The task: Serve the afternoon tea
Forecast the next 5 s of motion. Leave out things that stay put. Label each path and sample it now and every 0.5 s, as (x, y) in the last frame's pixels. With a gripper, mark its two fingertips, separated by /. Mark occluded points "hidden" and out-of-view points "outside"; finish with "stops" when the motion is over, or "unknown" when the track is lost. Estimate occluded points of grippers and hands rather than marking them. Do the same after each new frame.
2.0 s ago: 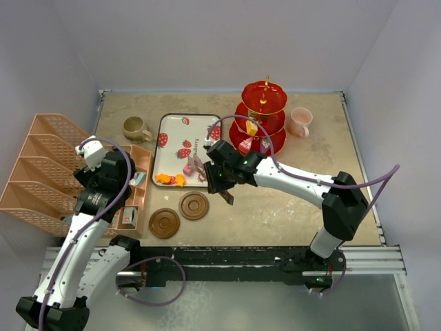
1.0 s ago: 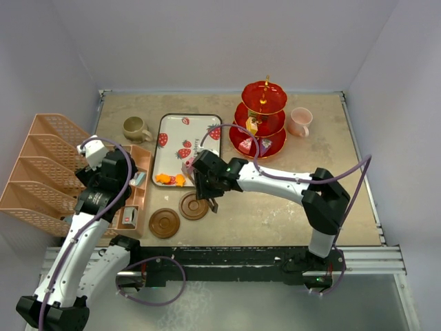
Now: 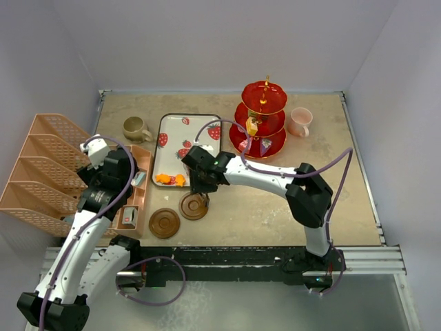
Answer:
metal tongs: (198, 183) (202, 184) (204, 180) (224, 165) (243, 156) (261, 154) (279, 151) stops
pink cake slice: hidden hidden hidden (219, 125) (230, 125) (249, 125) (269, 125) (268, 125) (266, 126) stops
robot's right gripper: (194, 192)/(203, 191) (201, 193)/(209, 192) (203, 188)/(208, 187) (214, 174)/(220, 173) (248, 161)/(253, 161) (273, 164)/(278, 165) (275, 161)/(281, 161) (273, 157)/(279, 157) stops

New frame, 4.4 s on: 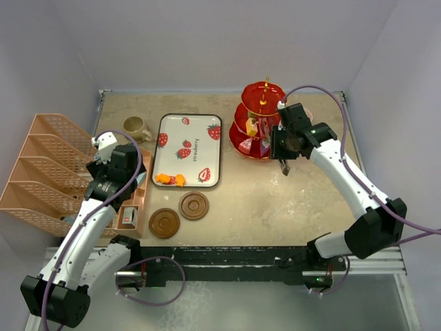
metal tongs: (275, 147) (276, 150) (277, 153) (270, 158) (238, 171) (209, 185) (197, 191) (194, 191) (196, 192) (200, 188) (203, 190)
orange fish-shaped pastry: (180, 180) (180, 180) (180, 180) (180, 180) (180, 180) (180, 180) (180, 180) (180, 180) (181, 179) (188, 176) (189, 176)
robot's right gripper: (271, 157)/(279, 157) (270, 156)/(279, 156) (272, 161)/(280, 161) (264, 171)/(271, 170) (234, 184)/(240, 182) (209, 199)/(215, 195) (198, 204)/(205, 200) (195, 203)/(203, 198) (197, 202)/(205, 198) (203, 198)/(210, 194) (206, 200)/(214, 195)

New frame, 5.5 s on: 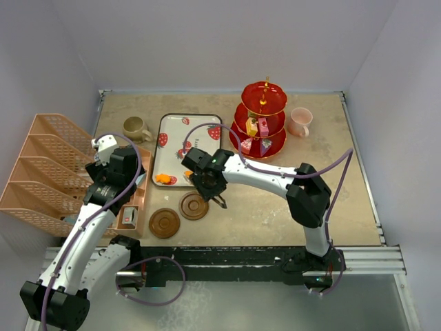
metal tongs: (205, 190) (207, 190) (208, 178) (232, 138) (256, 119) (264, 116) (267, 115) (266, 118) (265, 120) (265, 119) (260, 116)
orange fish-shaped pastry: (189, 176) (192, 175) (193, 160) (220, 115) (247, 94) (256, 91) (259, 91) (258, 94) (255, 99) (252, 101) (252, 101)
robot's right gripper: (207, 200)/(215, 195) (211, 200)/(217, 196) (210, 189)/(216, 186) (228, 150)/(235, 149) (256, 129)/(264, 128) (260, 127)/(267, 127) (264, 126)/(272, 125) (263, 130)/(270, 129) (262, 131)/(270, 131) (260, 131)/(270, 130) (254, 129)/(262, 128)

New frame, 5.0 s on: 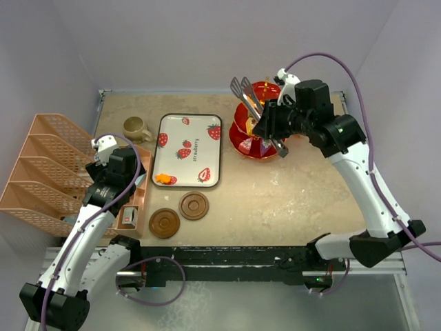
metal tongs: (260, 116) (225, 150) (197, 177) (192, 180) (187, 182) (186, 186) (188, 185) (205, 178) stops
orange fish-shaped pastry: (163, 179) (163, 179) (163, 179) (163, 179) (163, 179) (163, 178) (167, 174) (186, 166) (187, 171) stops
robot's left gripper: (106, 177)/(132, 164) (102, 177)/(129, 164) (96, 179)/(122, 163) (93, 181)/(119, 164) (95, 180)/(121, 165) (95, 180)/(121, 165) (95, 180)/(121, 165) (97, 180)/(123, 165) stops
robot's right gripper: (254, 130)/(262, 129) (220, 167)/(227, 164) (196, 192)/(203, 188) (194, 193)/(200, 189) (185, 193)/(192, 189) (189, 199)/(195, 194) (194, 197)/(200, 192) (209, 189)/(215, 185) (204, 189)/(211, 184) (207, 190)/(214, 185) (207, 190)/(214, 184)

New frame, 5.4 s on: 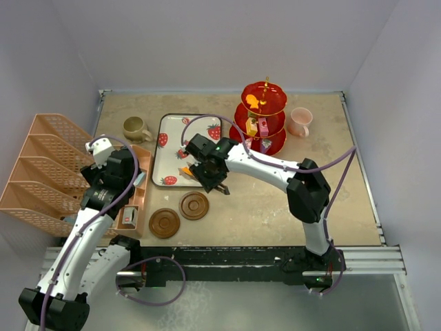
metal tongs: (204, 179) (205, 180) (205, 180) (205, 182) (208, 183) (212, 183) (215, 185) (212, 182) stops
orange fish-shaped pastry: (187, 171) (187, 171) (187, 171) (187, 171) (191, 171) (195, 173) (199, 175) (196, 173) (194, 171) stops
robot's right gripper: (208, 191)/(214, 186) (208, 192)/(215, 187) (209, 192)/(216, 187) (209, 194)/(216, 188) (210, 192)/(215, 187) (220, 199)/(226, 195) (218, 196)/(224, 193) (213, 192)/(221, 187) (209, 194)/(218, 189) (208, 194)/(217, 189) (212, 194)/(221, 188)

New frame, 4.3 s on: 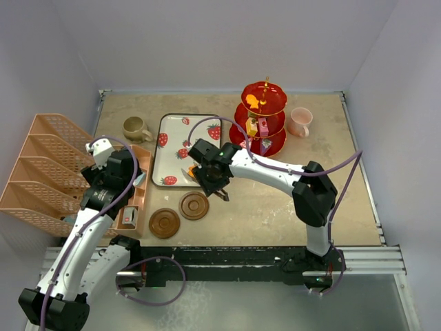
metal tongs: (206, 182) (208, 183) (210, 184) (214, 175) (220, 160) (249, 141) (281, 131) (285, 125) (285, 121) stops
orange fish-shaped pastry: (194, 171) (195, 170) (197, 169) (200, 157) (204, 137) (236, 113) (272, 102) (278, 98) stops
robot's right gripper: (208, 195)/(216, 189) (211, 192)/(219, 187) (213, 196)/(222, 191) (214, 194)/(221, 190) (217, 177)/(225, 174) (246, 148)/(255, 147) (277, 143)/(286, 142) (282, 137)/(291, 137) (280, 131)/(288, 131) stops

